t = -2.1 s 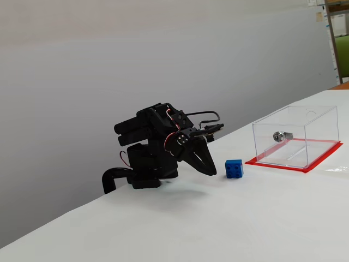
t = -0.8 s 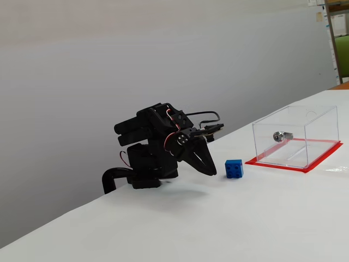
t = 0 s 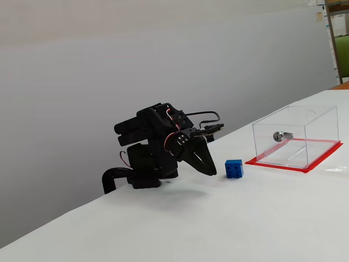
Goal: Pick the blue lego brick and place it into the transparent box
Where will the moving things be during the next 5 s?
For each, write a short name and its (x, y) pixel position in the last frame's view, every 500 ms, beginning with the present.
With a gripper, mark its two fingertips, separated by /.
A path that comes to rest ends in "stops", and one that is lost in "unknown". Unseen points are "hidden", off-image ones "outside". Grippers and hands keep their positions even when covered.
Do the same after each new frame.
black robot gripper: (212, 175)/(215, 174) (212, 175)/(215, 174) (206, 178)/(210, 177) (189, 183)/(193, 183) (175, 183)/(180, 183) (172, 171)/(177, 171) (177, 158)/(182, 157) (198, 151)/(201, 150) (211, 144)/(214, 143) (214, 141)/(217, 139) (214, 144)/(220, 140)

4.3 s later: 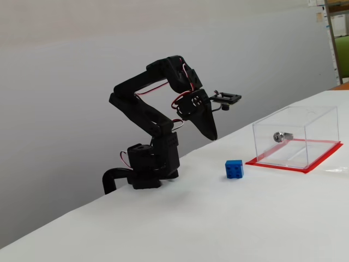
black robot gripper: (213, 140)/(216, 139) (214, 143)/(219, 140) (215, 146)/(222, 140) (217, 149)/(225, 142) (221, 152)/(228, 145) (225, 156)/(231, 149) (228, 160)/(233, 153) (229, 162)/(234, 155) (229, 169)/(235, 161) (231, 171)/(237, 164) (231, 171)/(237, 164)

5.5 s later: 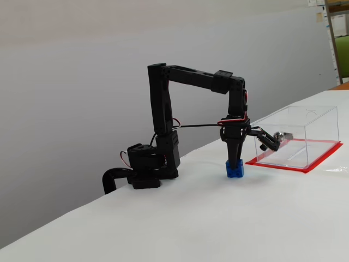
blue lego brick: (235, 168) (235, 168) (240, 160) (247, 138) (247, 113) (253, 87) (275, 81) (287, 93) (294, 110) (295, 136) (296, 152)
black robot gripper: (233, 169)/(236, 165) (233, 169)/(236, 165) (237, 161)/(241, 158) (244, 139)/(247, 136) (244, 114)/(247, 111) (250, 88)/(252, 86) (274, 81)/(276, 80) (286, 93)/(288, 91) (294, 100)/(295, 98) stops

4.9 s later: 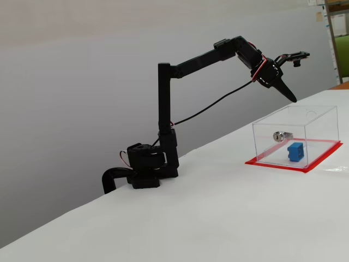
black robot gripper: (296, 102)/(295, 100) (291, 95)/(290, 93) (280, 76)/(280, 75) (252, 81)/(253, 80) (225, 93)/(228, 92) (215, 134)/(219, 133) (215, 160)/(219, 159) (215, 165)/(219, 164) (215, 169)/(219, 168) stops

